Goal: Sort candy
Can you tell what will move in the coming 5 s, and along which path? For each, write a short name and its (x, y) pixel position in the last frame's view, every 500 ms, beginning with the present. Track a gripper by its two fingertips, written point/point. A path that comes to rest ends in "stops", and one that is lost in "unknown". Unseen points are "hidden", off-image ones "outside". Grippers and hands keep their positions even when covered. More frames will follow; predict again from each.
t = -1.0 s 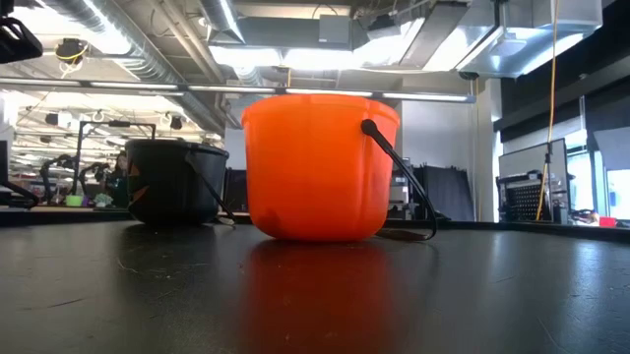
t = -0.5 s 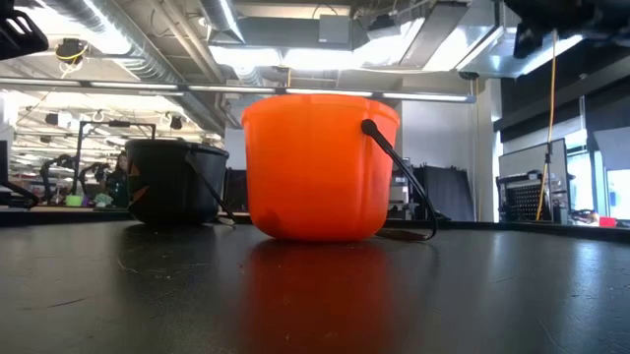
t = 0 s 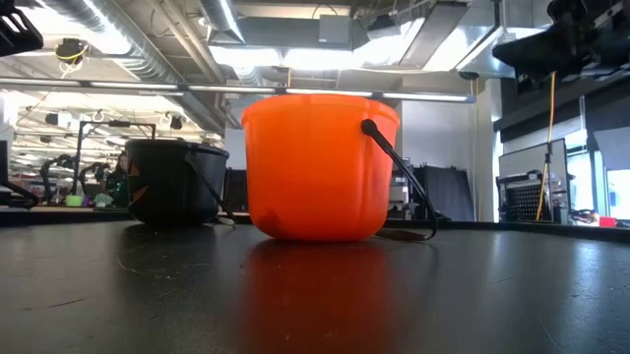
left gripper: (41, 40)/(41, 44) (51, 37)/(51, 41) (50, 36)/(50, 40) (33, 38)/(33, 42) (36, 4)/(36, 8) outside outside (161, 1)/(161, 4) (147, 9)/(147, 12) (153, 18)/(153, 21) (152, 16)/(152, 19)
right gripper: (491, 50)/(491, 53) (496, 74)/(496, 77) (498, 83)/(498, 86) stops

